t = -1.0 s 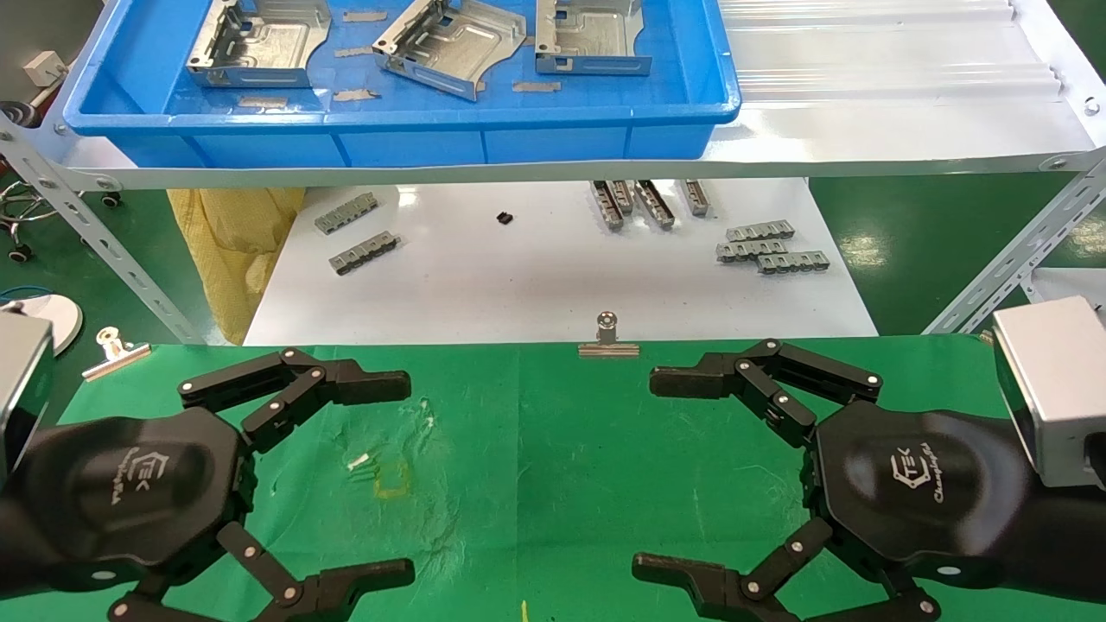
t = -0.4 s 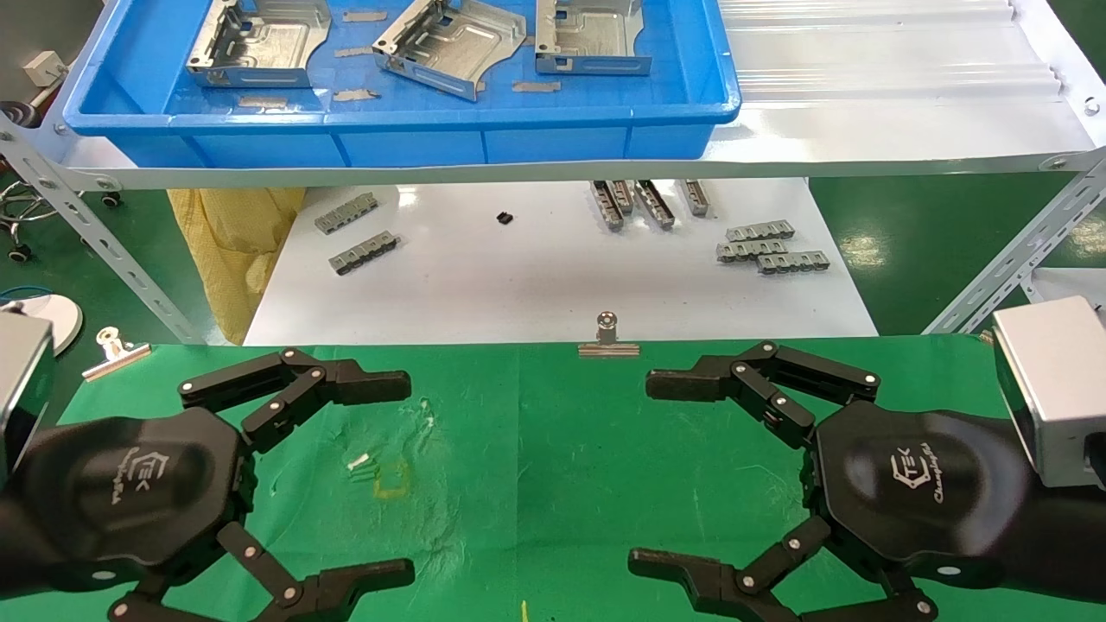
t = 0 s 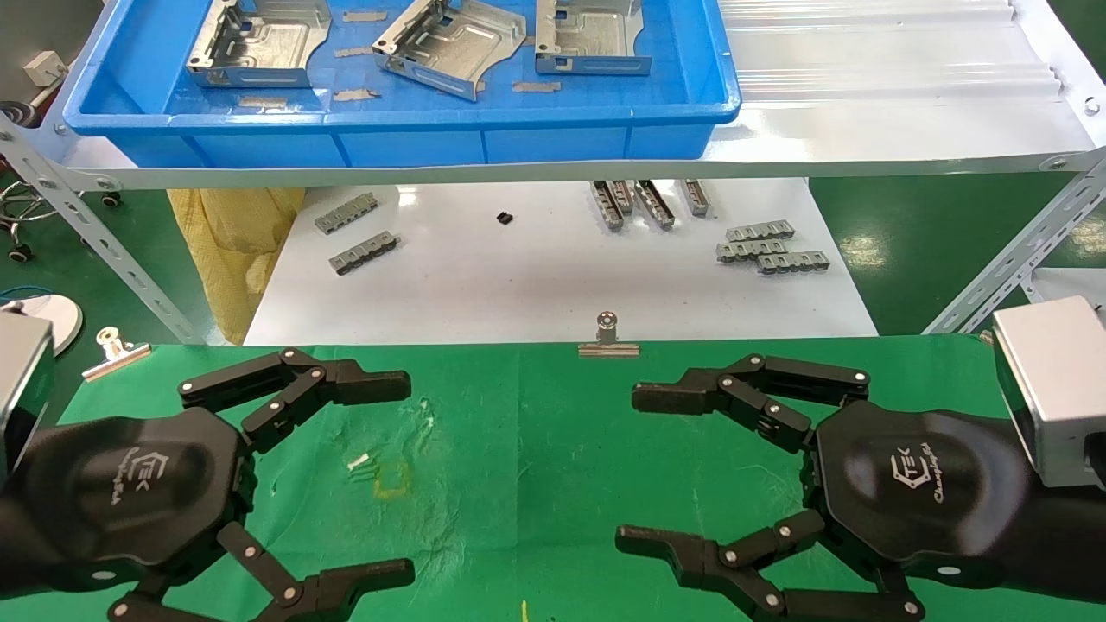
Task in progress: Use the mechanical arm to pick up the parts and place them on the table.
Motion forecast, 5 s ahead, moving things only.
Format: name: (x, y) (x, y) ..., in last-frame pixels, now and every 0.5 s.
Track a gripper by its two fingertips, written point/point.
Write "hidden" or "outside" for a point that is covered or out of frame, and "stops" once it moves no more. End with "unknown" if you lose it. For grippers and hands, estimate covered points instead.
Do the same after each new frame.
silver sheet metal bracket: (451, 45) (451, 45) (451, 45) (451, 45) (451, 45) (451, 45) (451, 45) (454, 47) (460, 0) (515, 107) (425, 423)
robot's left gripper: (371, 584)/(378, 428) (371, 584)/(378, 429) (392, 423)/(381, 293) (468, 59)/outside (471, 15)/outside (438, 62)/(383, 19) (429, 56)/(383, 24) (423, 48)/(401, 34) outside (438, 98)/(433, 82) (408, 370)/(408, 358)
robot's right gripper: (578, 551)/(589, 410) (565, 510)/(572, 440) (563, 482)/(565, 464) (563, 477)/(564, 469) (563, 477)/(564, 469) (563, 487)/(566, 459) (568, 523)/(577, 429) (583, 560)/(594, 404) (590, 573)/(602, 397) stops

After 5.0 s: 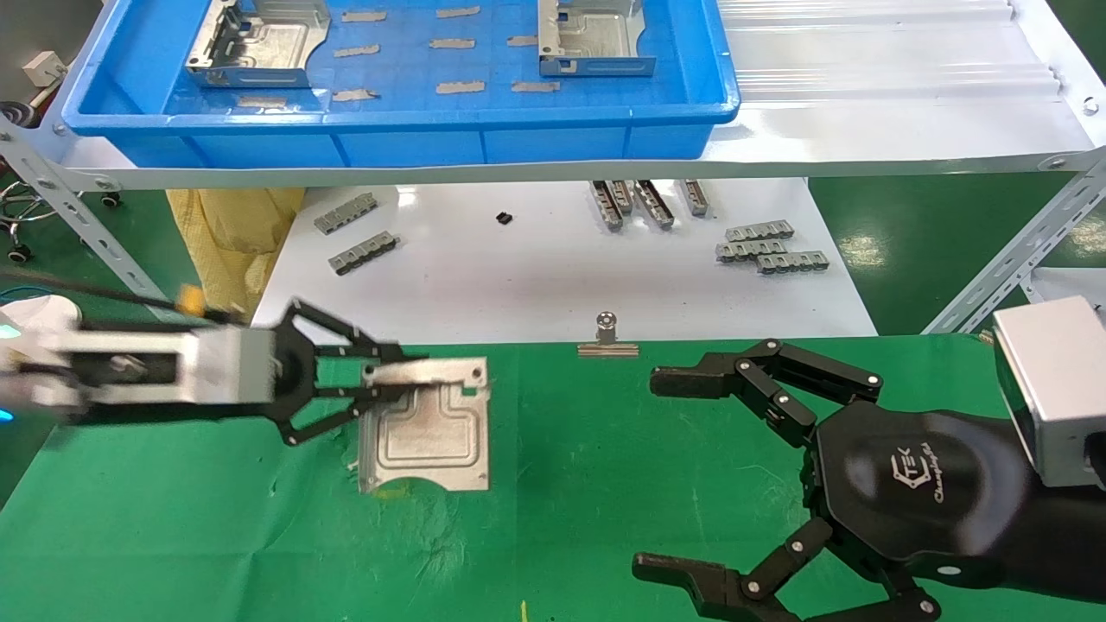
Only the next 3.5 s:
silver sheet metal bracket: (425, 423) (401, 472) (385, 453) (378, 446) stops
robot's left gripper: (408, 370)/(408, 358) (386, 433)/(386, 422) (381, 427)/(381, 413) (386, 424)/(384, 389) (381, 420)/(370, 355) (379, 416)/(362, 337) (377, 416)/(359, 328) (375, 447)/(362, 344)

